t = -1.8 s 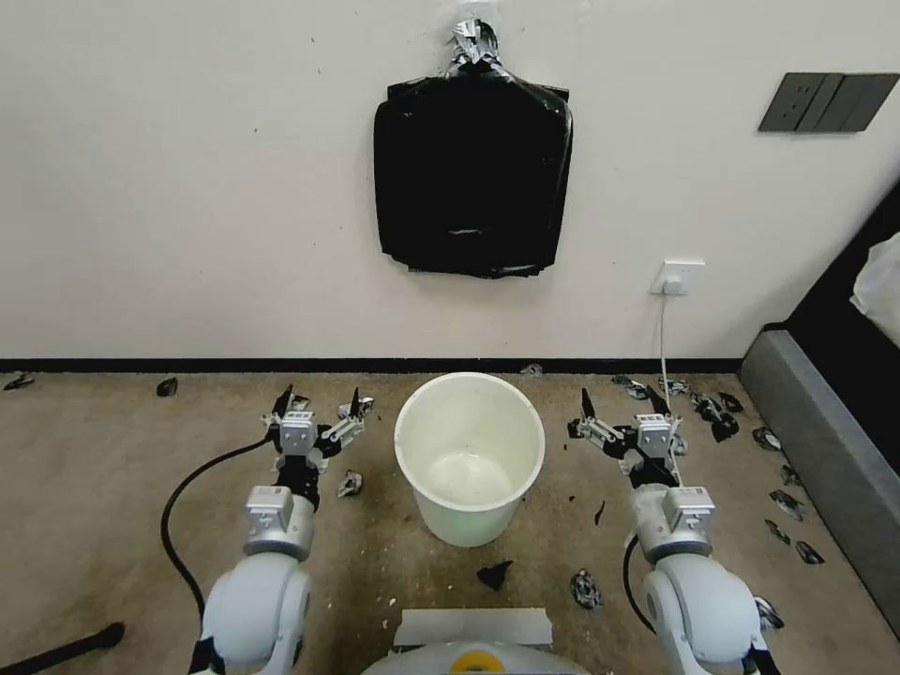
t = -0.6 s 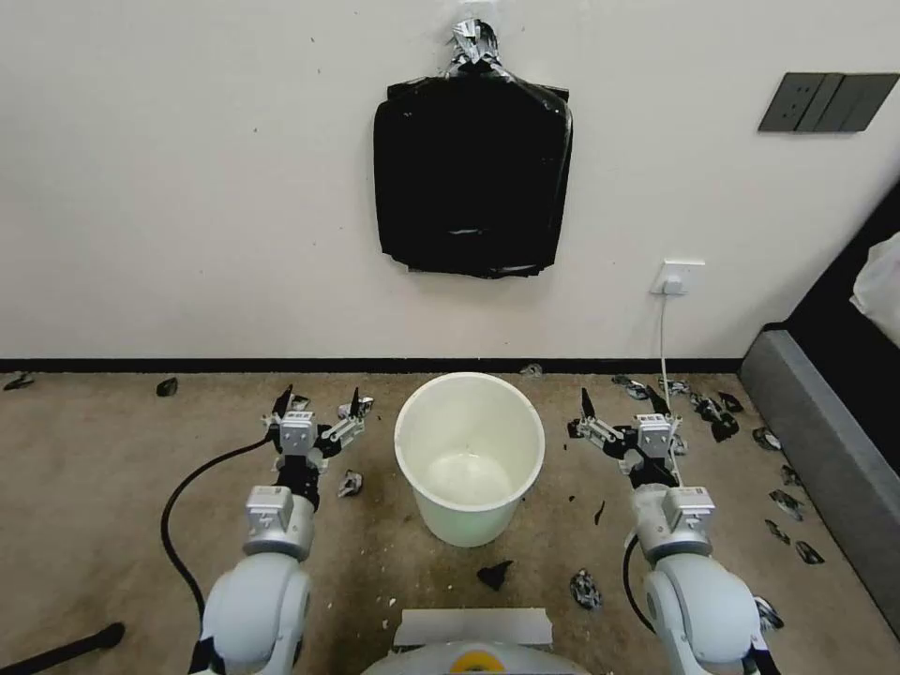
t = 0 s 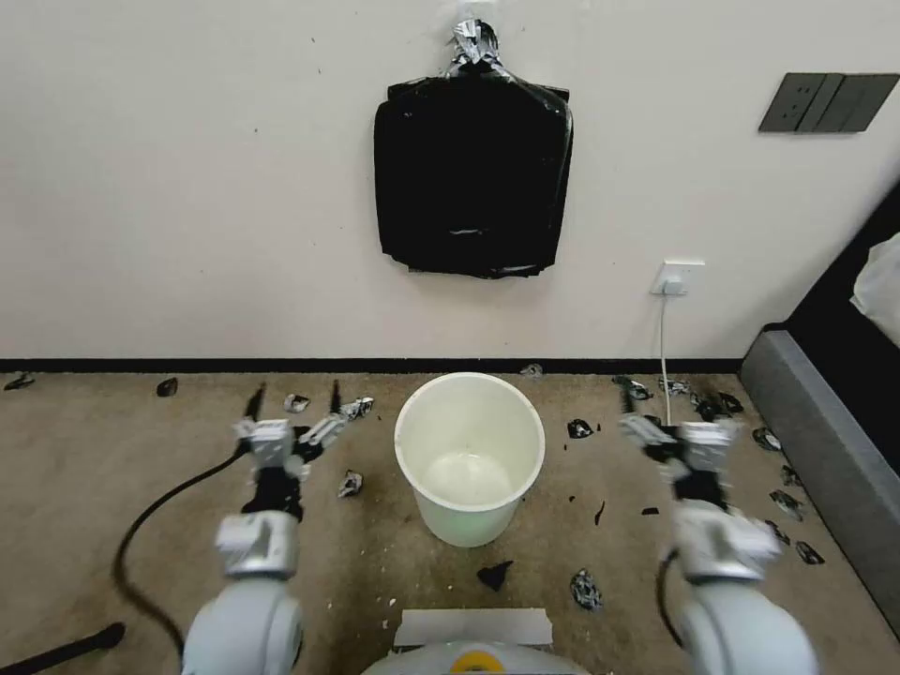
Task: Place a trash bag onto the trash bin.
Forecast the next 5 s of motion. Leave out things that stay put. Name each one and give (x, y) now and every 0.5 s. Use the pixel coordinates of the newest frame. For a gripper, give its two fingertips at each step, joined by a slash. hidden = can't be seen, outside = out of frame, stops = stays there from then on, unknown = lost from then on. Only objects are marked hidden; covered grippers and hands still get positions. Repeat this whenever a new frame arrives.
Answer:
robot's left gripper: (267, 388)/(338, 385) (261, 387)/(337, 383) (294, 387)/(366, 396) (278, 399)/(352, 407) (261, 401)/(337, 404) (255, 402)/(332, 405) (257, 406)/(331, 407) (257, 404)/(331, 405) (247, 404)/(322, 404) (251, 412)/(324, 410) (255, 410)/(328, 407)
robot's right gripper: (698, 384)/(623, 382) (715, 393)/(635, 388) (631, 338)/(576, 333) (512, 186)/(492, 141) (469, 99)/(458, 35) (476, 64)/outside (477, 61)/(470, 13) (473, 49)/(471, 39) (467, 41)/(467, 41) (454, 83)/(453, 83) (435, 186)/(435, 186)

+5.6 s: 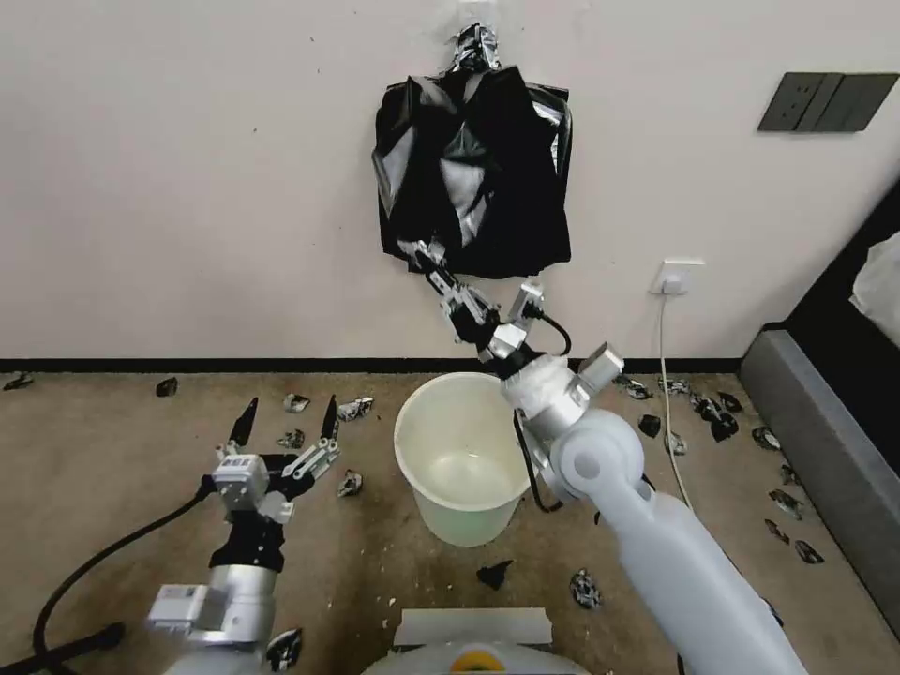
black trash bag: (472, 172) (470, 180) (472, 187) (485, 188) (461, 183) (470, 180) stops
robot's left gripper: (259, 404)/(335, 402) (262, 387)/(340, 387) (264, 383)/(343, 384) (264, 328)/(344, 335) (284, 201)/(364, 238) (360, 165)/(423, 219) (389, 170)/(434, 238) (408, 172)/(440, 243) (430, 182)/(447, 224) (441, 195)/(442, 196) (428, 175)/(428, 175)
robot's right gripper: (421, 256)/(421, 256) (424, 304)/(424, 305) (419, 348)/(419, 348) (432, 315)/(431, 315) (391, 303)/(391, 303) (405, 296)/(405, 296) (407, 291)/(407, 292) (421, 287)/(421, 287) (434, 282)/(434, 282) (465, 275)/(465, 275) (478, 277)/(472, 279)

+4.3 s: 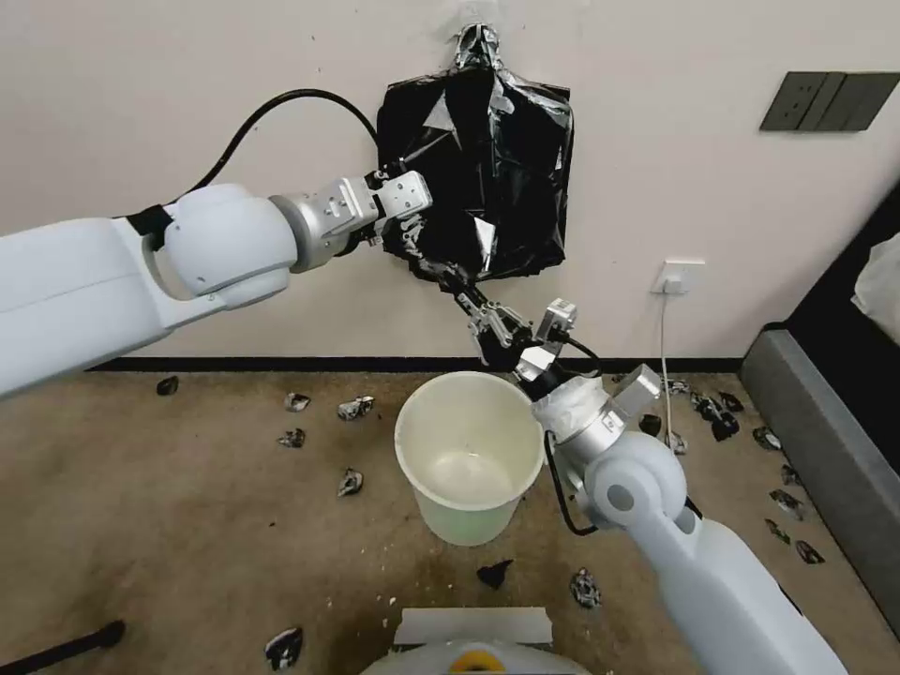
black trash bag: (474, 176) (474, 176) (474, 176) (473, 178) (467, 177) (453, 177) (446, 181) (449, 180) (453, 174) (454, 176) (453, 195)
robot's left gripper: (428, 194)/(433, 209) (436, 187)/(436, 187) (421, 163)/(421, 163) (415, 172)/(415, 172) (408, 170)/(409, 170) (354, 176)/(355, 176) (359, 172)/(359, 172) (376, 171)/(376, 172) (380, 172)/(381, 173) (371, 185)/(371, 185) (365, 201)/(365, 201)
robot's right gripper: (451, 275)/(450, 275) (470, 274)/(470, 274) (517, 294)/(492, 302) (569, 227)/(506, 251) (502, 188)/(443, 228) (453, 193)/(411, 231) (464, 214)/(434, 242) (481, 238)/(442, 273) (474, 242)/(459, 256) (472, 236)/(472, 237) (491, 235)/(491, 235)

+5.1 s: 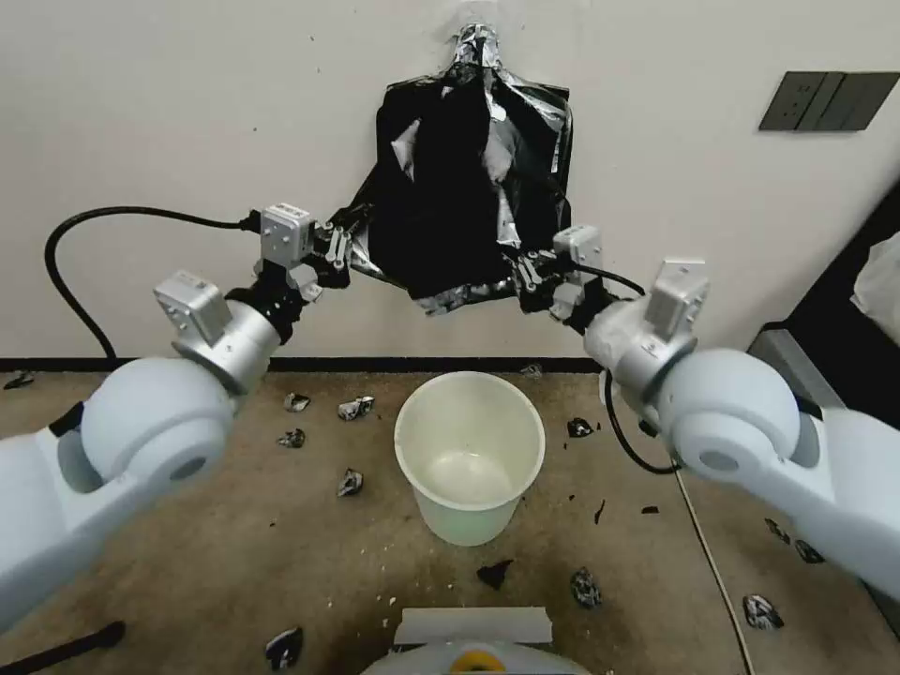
black trash bag: (453, 198) (451, 293) (449, 376) (456, 367) (465, 366) (469, 384) (461, 416) (463, 430) (468, 439) (468, 472) (464, 472)
robot's left gripper: (366, 208)/(366, 208) (372, 250)/(372, 250) (376, 266)/(376, 266) (367, 255)/(368, 255) (403, 308)/(404, 308) (398, 368)/(398, 368) (391, 440)/(392, 440) (388, 433)/(388, 433) (389, 465)/(390, 465) (381, 489)/(381, 489) (368, 479)/(368, 479)
robot's right gripper: (494, 240)/(493, 240) (489, 295)/(489, 295) (500, 308)/(500, 308) (492, 291)/(492, 291) (541, 320)/(541, 320) (541, 394)/(541, 394) (533, 449)/(533, 449) (536, 446)/(536, 446) (555, 473)/(555, 473) (548, 499)/(548, 499) (550, 486)/(550, 486)

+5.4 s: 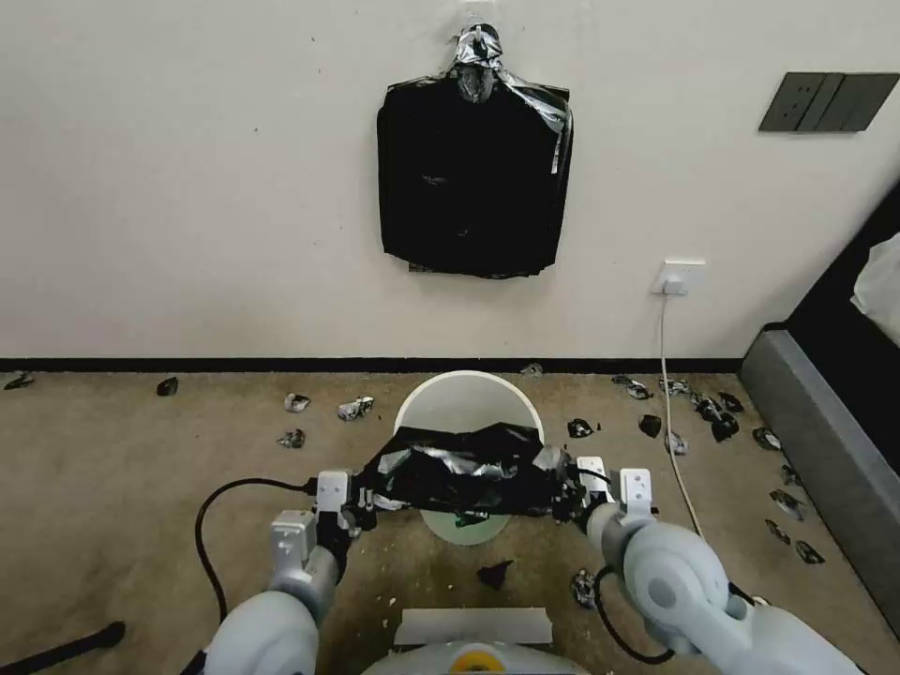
pale green trash bin: (470, 457) (470, 457) (470, 457) (470, 457) (470, 457) (470, 457) (470, 457) (466, 458) (464, 453) (470, 440) (481, 437)
robot's left gripper: (368, 476)/(374, 476) (348, 481)/(387, 484) (339, 487)/(401, 496) (336, 470)/(400, 491) (288, 408)/(360, 418) (270, 415)/(346, 427) (284, 424)/(358, 431) (282, 423)/(357, 429) (285, 424)/(360, 429) (300, 424)/(373, 427) (313, 423)/(385, 425)
robot's right gripper: (557, 487)/(549, 487) (583, 494)/(544, 494) (601, 507)/(542, 507) (626, 497)/(563, 503) (595, 389)/(543, 412) (524, 351)/(491, 380) (509, 376)/(485, 400) (492, 387)/(483, 396) (488, 389)/(486, 390) (507, 375)/(504, 375) (548, 401)/(545, 400)

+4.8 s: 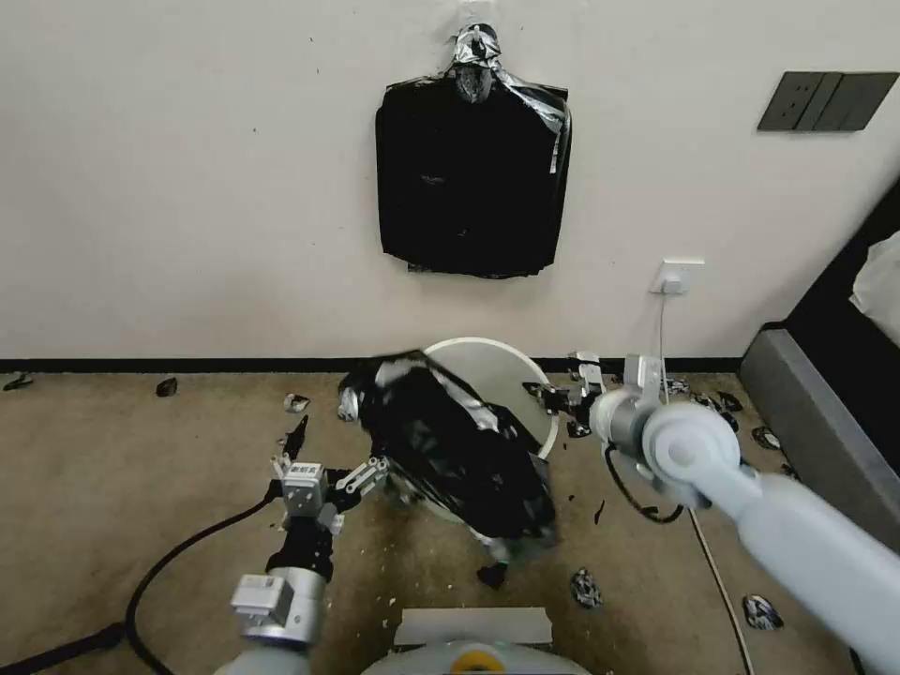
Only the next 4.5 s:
black trash bag: (450, 450) (463, 464) (460, 471) (454, 476) stops
pale green trash bin: (474, 432) (491, 446) (491, 454) (485, 460) stops
robot's left gripper: (310, 422)/(381, 425) (314, 423)/(385, 426) (310, 423)/(382, 426) (309, 424)/(381, 428) (310, 427)/(381, 429) (314, 441)/(385, 442) (326, 454)/(396, 453) (353, 466)/(419, 464) (384, 470)/(445, 466) (388, 469)/(447, 461)
robot's right gripper: (533, 385)/(530, 384) (567, 428)/(564, 427) (555, 441)/(552, 439) (550, 450)/(542, 446) (577, 429)/(540, 418) (510, 390)/(457, 417) (488, 421)/(447, 447) (475, 420)/(464, 427) (484, 428)/(484, 428) (488, 428)/(488, 428)

